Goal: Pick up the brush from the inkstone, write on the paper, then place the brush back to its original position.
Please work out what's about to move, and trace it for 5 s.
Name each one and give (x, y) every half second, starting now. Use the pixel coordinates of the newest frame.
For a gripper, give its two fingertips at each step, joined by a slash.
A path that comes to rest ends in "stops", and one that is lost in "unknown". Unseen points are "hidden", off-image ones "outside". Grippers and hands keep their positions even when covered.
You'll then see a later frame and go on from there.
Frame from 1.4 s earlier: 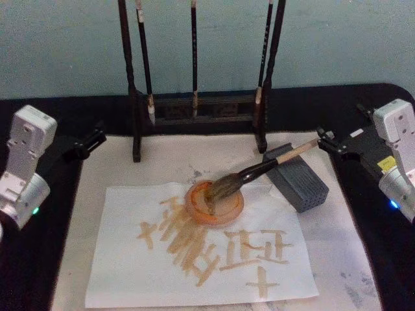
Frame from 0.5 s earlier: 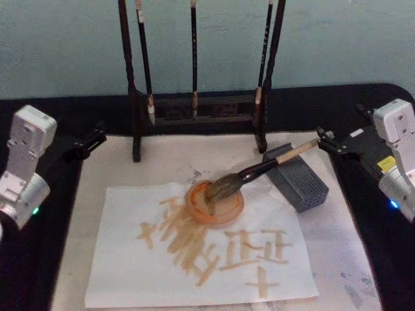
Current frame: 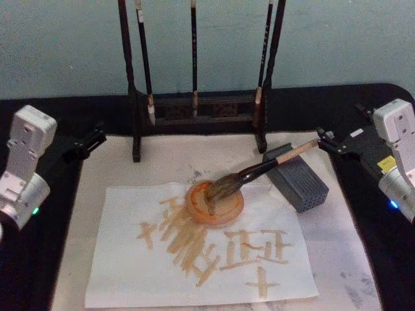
robot's right gripper: (319, 132)/(357, 111) (319, 136)/(357, 116) (316, 144)/(352, 130) (311, 152)/(340, 149) (313, 153)/(338, 157) (310, 145)/(333, 153) (304, 143)/(323, 154) (301, 137)/(319, 149) (299, 137)/(315, 150) (300, 138)/(314, 153) (302, 134)/(313, 151)

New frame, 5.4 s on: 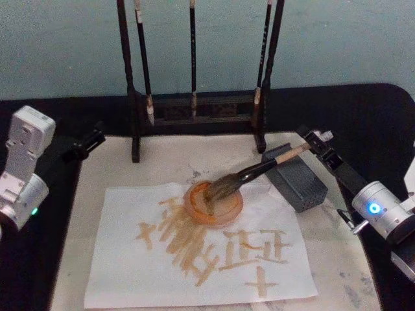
large calligraphy brush: (265, 167) (265, 167) (265, 167) (265, 167) (265, 167) (258, 166) (249, 164) (246, 161) (245, 159) (250, 157) (251, 155)
robot's right gripper: (302, 132)/(314, 149) (303, 132)/(314, 149) (304, 134)/(312, 146) (307, 139)/(310, 143) (308, 139)/(310, 143) (301, 137)/(304, 140) (274, 136)/(278, 138) (255, 140)/(261, 139) (259, 137)/(264, 136) (263, 135)/(268, 135) (263, 130)/(269, 129)

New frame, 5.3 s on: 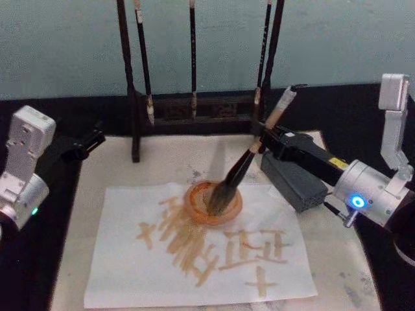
large calligraphy brush: (249, 155) (239, 154) (226, 155) (216, 159) (212, 183) (216, 187) (226, 184) (229, 182) (227, 183) (221, 186) (213, 193)
robot's right gripper: (257, 128)/(262, 127) (245, 127)/(250, 126) (230, 126)/(235, 125) (218, 127)/(223, 126) (212, 153)/(217, 150) (214, 167)/(220, 164) (227, 163)/(233, 160) (241, 161)/(247, 158) (235, 159)/(240, 157) (220, 161)/(225, 158) (210, 171)/(214, 168)

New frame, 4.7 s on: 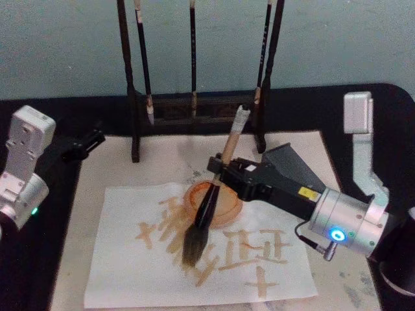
large calligraphy brush: (214, 189) (212, 196) (219, 198) (236, 192) (255, 185) (250, 175) (243, 158) (241, 147) (244, 143) (247, 141) (250, 145)
robot's right gripper: (213, 164)/(218, 162) (211, 172)/(216, 170) (218, 172)/(223, 170) (235, 168)/(239, 166) (256, 163)/(260, 161) (251, 151)/(255, 149) (239, 133)/(244, 132) (243, 122)/(248, 122) (250, 118)/(254, 118) (252, 115)/(257, 116) (258, 120)/(262, 122)

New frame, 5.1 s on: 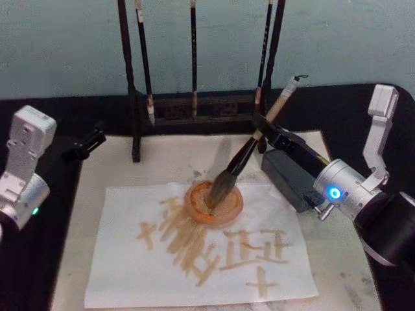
large calligraphy brush: (250, 146) (254, 149) (257, 153) (259, 155) (261, 157) (262, 159) (262, 160) (264, 163) (265, 167) stops
robot's right gripper: (259, 121)/(264, 123) (264, 126)/(269, 128) (269, 131)/(273, 133) (271, 133)/(275, 136) (273, 136)/(277, 139) (277, 139)/(281, 142) (275, 138)/(281, 142) (269, 134)/(285, 144) (280, 140)/(301, 154) (287, 145)/(312, 160) (293, 151)/(321, 164)

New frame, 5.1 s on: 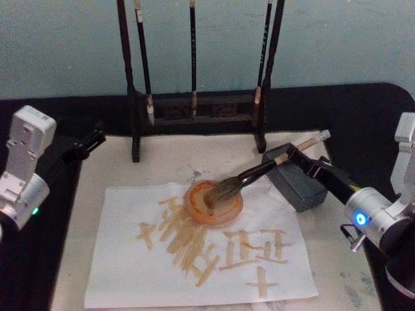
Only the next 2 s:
robot's right gripper: (292, 152)/(322, 162) (281, 155)/(318, 152) (268, 153)/(308, 138) (269, 150)/(310, 133) (269, 150)/(310, 134)

